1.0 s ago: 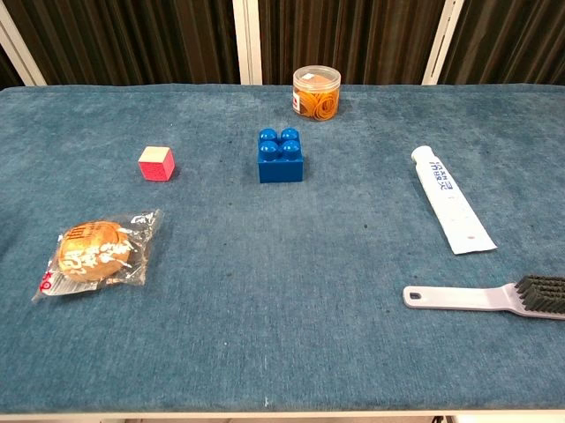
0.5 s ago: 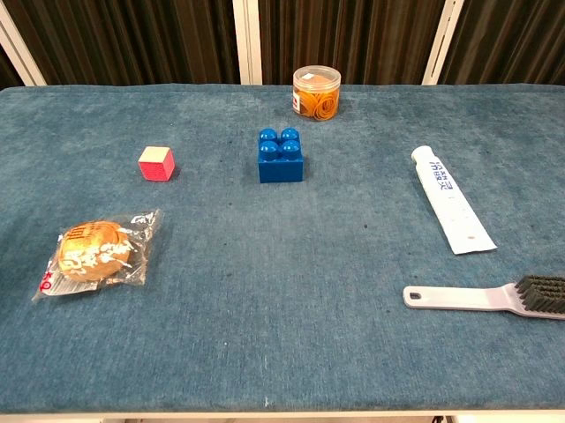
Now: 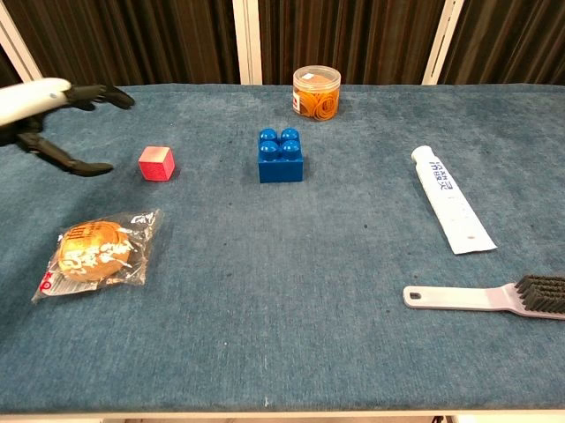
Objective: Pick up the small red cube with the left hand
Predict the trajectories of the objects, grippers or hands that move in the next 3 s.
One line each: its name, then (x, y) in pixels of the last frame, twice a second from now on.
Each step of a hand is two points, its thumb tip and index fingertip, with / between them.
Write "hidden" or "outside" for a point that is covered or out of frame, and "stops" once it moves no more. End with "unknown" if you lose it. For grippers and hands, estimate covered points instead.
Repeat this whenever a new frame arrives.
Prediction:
small red cube: (156, 164) (157, 164) (154, 160) (104, 158) (11, 230) (17, 261) (19, 263)
left robot hand: (112, 167)/(131, 106) (148, 172)/(162, 136) (156, 166)/(162, 145) (104, 167)/(113, 140) (5, 244)/(24, 211) (7, 273)/(35, 230) (0, 275)/(41, 215)

